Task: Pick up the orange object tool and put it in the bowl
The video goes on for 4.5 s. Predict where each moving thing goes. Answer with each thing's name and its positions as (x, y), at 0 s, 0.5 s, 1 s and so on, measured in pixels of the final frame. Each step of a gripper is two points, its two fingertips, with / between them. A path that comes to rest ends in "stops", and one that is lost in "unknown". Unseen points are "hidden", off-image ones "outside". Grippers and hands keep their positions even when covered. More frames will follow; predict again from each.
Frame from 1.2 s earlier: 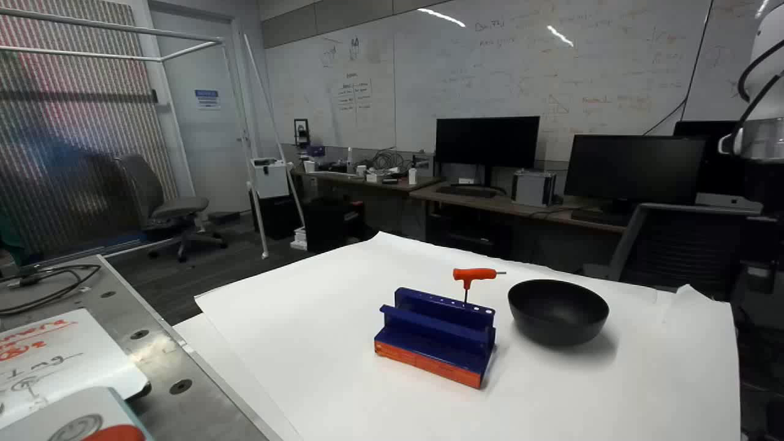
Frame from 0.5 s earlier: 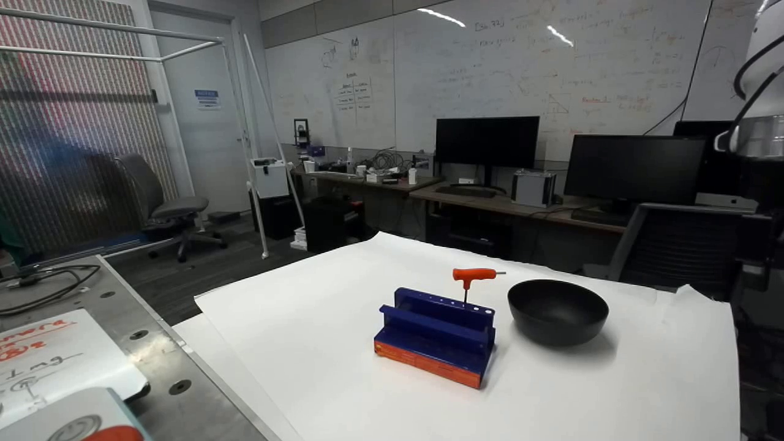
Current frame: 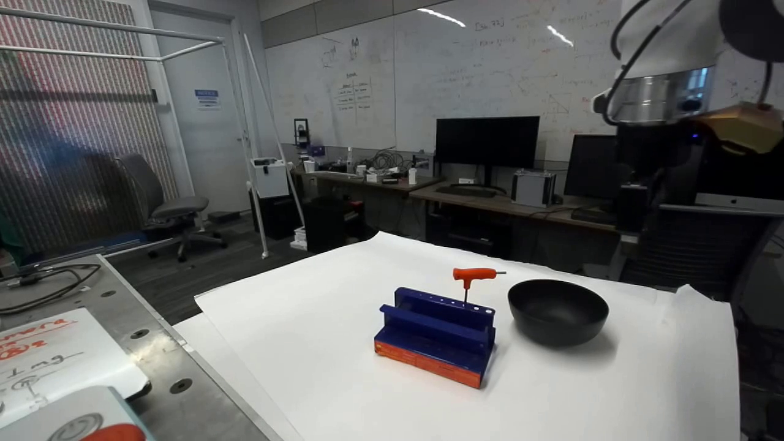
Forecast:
orange T-handle hex key: (472, 284) (472, 284) (472, 284) (472, 284) (472, 284) (485, 237) (526, 222) (566, 254) (565, 299) (552, 317)
gripper: (645, 230)/(630, 257) (527, 242)/(517, 270) (480, 252)/(473, 277) (472, 261)/(468, 284) (474, 277)/(473, 286) (482, 242)/(482, 247) (533, 182)/(531, 188) (573, 254)/(571, 263) (574, 283)/(570, 302) (562, 272)/(545, 305)

